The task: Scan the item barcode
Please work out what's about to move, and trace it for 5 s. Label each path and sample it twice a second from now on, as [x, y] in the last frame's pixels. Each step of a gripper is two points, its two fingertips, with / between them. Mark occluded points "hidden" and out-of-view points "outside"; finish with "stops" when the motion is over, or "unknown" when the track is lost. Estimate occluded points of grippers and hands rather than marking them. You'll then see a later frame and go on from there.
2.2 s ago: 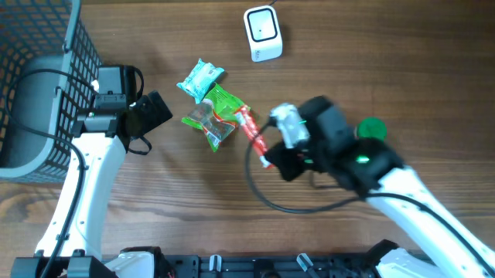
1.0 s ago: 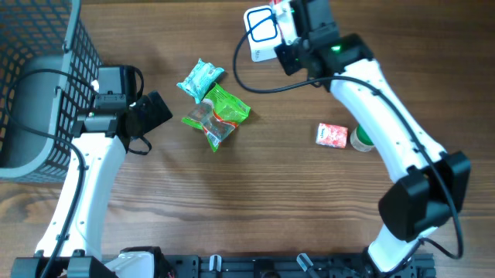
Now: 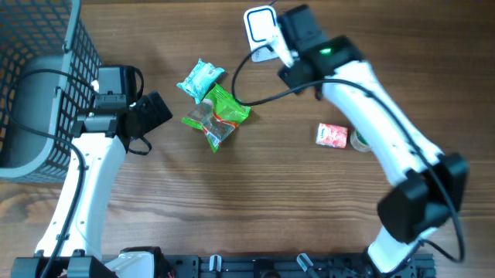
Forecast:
green snack bag: [217, 116] [217, 116] [217, 116] [220, 118] [230, 123] [239, 128] [241, 132] [246, 133] [262, 133] [278, 134] [273, 87]
robot's left gripper: [126, 130]/[160, 110] [126, 130]/[160, 110] [126, 130]/[160, 109] [183, 105]/[183, 105] [211, 127]/[211, 127] [236, 139]/[236, 139] [221, 128]/[221, 128] [219, 129]/[219, 129] [158, 106]/[162, 104] [127, 124]/[161, 105] [119, 127]/[154, 107]
robot's right gripper: [301, 76]/[303, 75] [304, 137]/[328, 130] [262, 112]/[293, 113] [261, 112]/[291, 114] [262, 112]/[292, 114] [254, 124]/[282, 127] [246, 132]/[272, 131] [245, 142]/[245, 142] [266, 139]/[267, 139] [278, 141]/[279, 140] [303, 70]/[304, 70]

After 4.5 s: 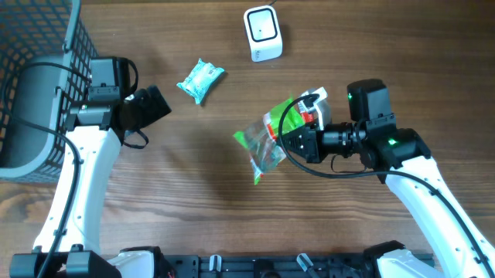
red stick packet: [307, 125] [307, 125] [307, 125] [307, 125] [307, 125] [307, 125] [305, 126] [296, 128] [292, 128] stops
green snack bag: [278, 134] [273, 87] [267, 41] [269, 12] [299, 61] [315, 130] [323, 128] [332, 127] stops
teal packet: [200, 80] [200, 80] [200, 80] [200, 80] [200, 80] [200, 80] [201, 80] [200, 79] [198, 77] [200, 76] [200, 95]
robot's left gripper: [127, 124]/[161, 105] [119, 127]/[154, 107] [119, 127]/[154, 107] [118, 127]/[154, 107] [118, 127]/[154, 107] [118, 127]/[154, 107] [144, 99]/[153, 94] [175, 69]/[175, 69] [182, 111]/[182, 111] [171, 69]/[189, 60] [196, 93]/[198, 92]
robot's right gripper: [278, 141]/[279, 140] [303, 70]/[304, 70] [278, 3]/[279, 2] [269, 15]/[270, 14] [327, 69]/[328, 69] [307, 127]/[335, 123] [302, 98]/[338, 93] [288, 95]/[320, 91] stops

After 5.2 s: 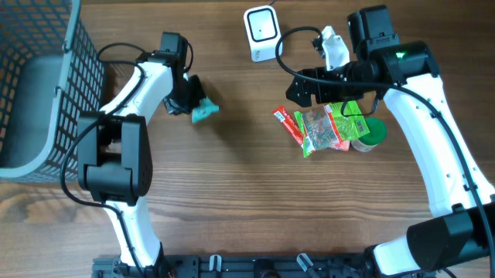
teal packet: [201, 107] [235, 143] [235, 140] [235, 138] [237, 139] [238, 140] [236, 166] [261, 129] [280, 46] [274, 19] hidden
robot's left gripper: [196, 109]/[197, 108] [218, 144]/[235, 142] [203, 137]/[227, 131] [208, 144]/[220, 141] [208, 145]/[220, 141] [201, 142]/[214, 137] [152, 89]/[176, 77] [147, 88]/[181, 73] stops
robot's right gripper: [288, 95]/[319, 92] [291, 103]/[324, 100] [287, 110]/[319, 106] [248, 141]/[277, 141] [238, 141]/[262, 144] [248, 145]/[249, 145] [252, 171]/[253, 170] [271, 159]/[273, 159] [298, 43]/[300, 42] [275, 21]/[277, 20] [278, 21]/[279, 19]

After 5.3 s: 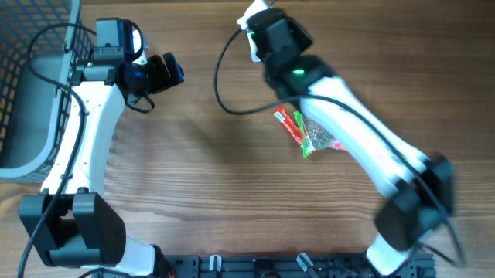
robot's left gripper: [147, 89]/[181, 73] [147, 89]/[181, 73] [147, 89]/[181, 73] [147, 89]/[181, 73] [147, 89]/[181, 73] [147, 89]/[181, 73] [147, 89]/[181, 73] [147, 89]/[181, 73] [147, 89]/[181, 73] [145, 87]/[179, 72] [88, 110]/[137, 97]
robot's right gripper: [287, 33]/[289, 31] [283, 128]/[285, 127] [274, 126]/[301, 118] [270, 110]/[307, 100] [271, 104]/[307, 92] [378, 65]/[447, 43] [391, 145]/[453, 132] [348, 142]/[388, 136] [345, 144]/[382, 141] stops

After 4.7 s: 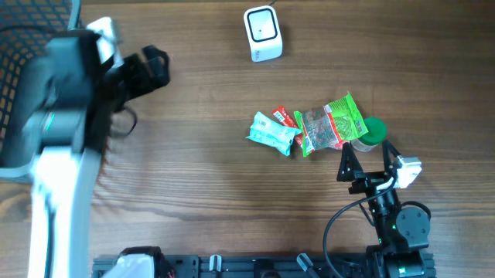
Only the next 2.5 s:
robot's left gripper: [123, 73]/[163, 58] [83, 153]/[134, 144] [107, 169]/[150, 166] [114, 133]/[155, 138] [137, 149]/[171, 145] [135, 149]/[170, 145]

